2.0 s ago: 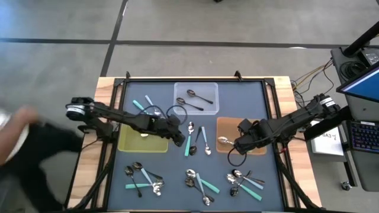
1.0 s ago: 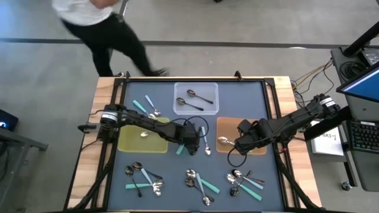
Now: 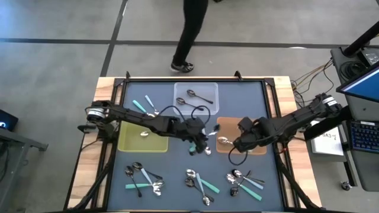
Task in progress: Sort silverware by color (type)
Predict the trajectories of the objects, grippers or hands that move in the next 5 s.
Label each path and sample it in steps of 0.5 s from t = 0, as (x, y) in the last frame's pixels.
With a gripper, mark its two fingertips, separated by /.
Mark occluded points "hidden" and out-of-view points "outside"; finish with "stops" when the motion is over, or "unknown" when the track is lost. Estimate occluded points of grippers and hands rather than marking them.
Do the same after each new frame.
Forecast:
green-handled spoon: (204, 138) (218, 127) (228, 123) (232, 131) (236, 138) stops
robot's left gripper: (208, 138)/(209, 138) (223, 124)/(223, 124) (234, 124)/(234, 125) (240, 129)/(240, 131) (234, 141)/(232, 144) (209, 148)/(209, 152) (196, 138)/(198, 143) (193, 137)/(196, 140) (193, 139)/(196, 143) stops
robot's right gripper: (244, 135)/(246, 133) (232, 122)/(233, 121) (227, 121)/(229, 120) (227, 122)/(229, 120) (227, 122)/(229, 120) (231, 123)/(233, 122) stops

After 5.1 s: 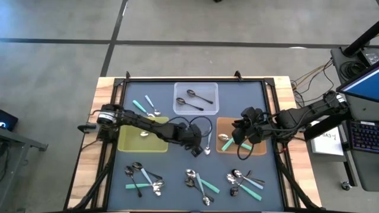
black spoon: (198, 140) (201, 119) (192, 97) stops
robot's left gripper: (197, 139)/(197, 139) (199, 115)/(199, 115) (191, 95)/(191, 95) (198, 115)/(199, 118) (204, 123)/(206, 127) (205, 135)/(208, 137) (208, 139)/(210, 142) (207, 134)/(211, 139) (206, 132)/(211, 137) (207, 138)/(211, 143) (204, 140)/(204, 141)

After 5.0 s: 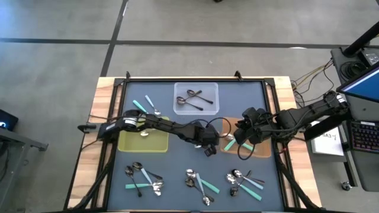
blue-handled spoon: (208, 141) (185, 136) (161, 131) (146, 129) (145, 132) (144, 135) stops
robot's left gripper: (204, 140)/(204, 141) (198, 136)/(198, 137) (168, 118)/(168, 118) (144, 127)/(145, 128) (149, 125)/(151, 129) (153, 123)/(155, 128) (163, 122)/(165, 125) (166, 126)/(167, 129) stops
robot's right gripper: (236, 124)/(238, 123) (238, 124)/(240, 122) (240, 126)/(242, 124) (241, 129)/(243, 128) (236, 154)/(238, 153) (241, 180)/(243, 179) (245, 176)/(247, 175) (241, 177)/(242, 176) (239, 177)/(241, 176) (242, 178)/(243, 176) (241, 182)/(242, 181)

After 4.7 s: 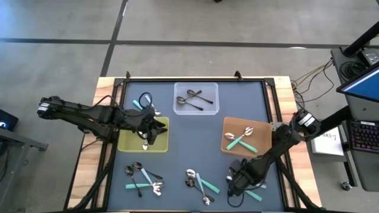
blue-handled spoon: (250, 181) (249, 183) (246, 183) (246, 184) (246, 184) (246, 185) (246, 186) (226, 162) (207, 139) (195, 127) (193, 125)
robot's left gripper: (166, 126)/(167, 130) (165, 124)/(167, 128) (165, 124)/(167, 128) (165, 124)/(167, 128) (165, 124)/(167, 128) (165, 124)/(167, 128) (167, 127)/(169, 131) (184, 137)/(185, 141) (192, 132)/(193, 137) (192, 125)/(193, 130) (193, 117)/(194, 121)
robot's right gripper: (242, 182)/(244, 181) (237, 178)/(238, 176) (237, 176)/(239, 174) (245, 185)/(247, 183) (249, 188)/(252, 186) (250, 189)/(252, 187) (247, 188)/(248, 188) (222, 168)/(223, 168) (203, 138)/(203, 137) (193, 125)/(194, 125) (193, 126)/(193, 125)

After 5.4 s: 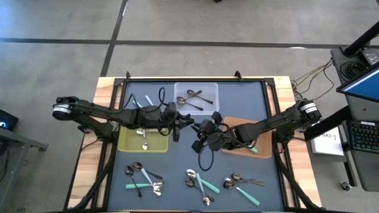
blue-handled spoon: (193, 125) (178, 119) (144, 127) (145, 138) (152, 146) stops
black spoon: (247, 180) (247, 180) (247, 180) (247, 180) (247, 180) (247, 180) (247, 180) (247, 182) (243, 190) (243, 187) (242, 184)
robot's left gripper: (194, 120)/(194, 120) (181, 118)/(181, 118) (144, 126)/(144, 126) (145, 129)/(146, 132) (155, 129)/(157, 134) stops
robot's right gripper: (193, 126)/(194, 125) (206, 140)/(209, 135) (227, 166)/(229, 162) (237, 182)/(240, 178) (246, 184)/(250, 179) (246, 184)/(249, 180) (244, 184)/(247, 180) (242, 185)/(245, 181) (242, 187)/(244, 184) (242, 183)/(245, 180) (243, 177)/(246, 173)

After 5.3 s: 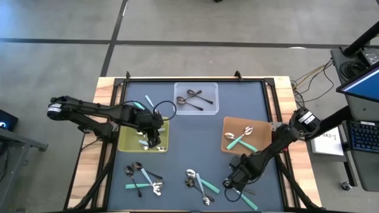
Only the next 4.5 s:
green-handled spoon: (240, 138) (240, 138) (240, 138) (240, 138) (239, 138) (238, 140) (237, 143) stops
orange tray: (246, 137) (246, 137) (246, 137) (246, 137) (246, 137) (245, 138) (244, 143) stops
robot's right gripper: (244, 177)/(246, 173) (245, 177)/(248, 173) (247, 178)/(248, 173) (247, 180)/(248, 175) (246, 179)/(247, 174) (246, 178)/(247, 174) (244, 185)/(244, 181) (241, 191)/(241, 188) (245, 183)/(245, 179) (248, 180)/(247, 177)

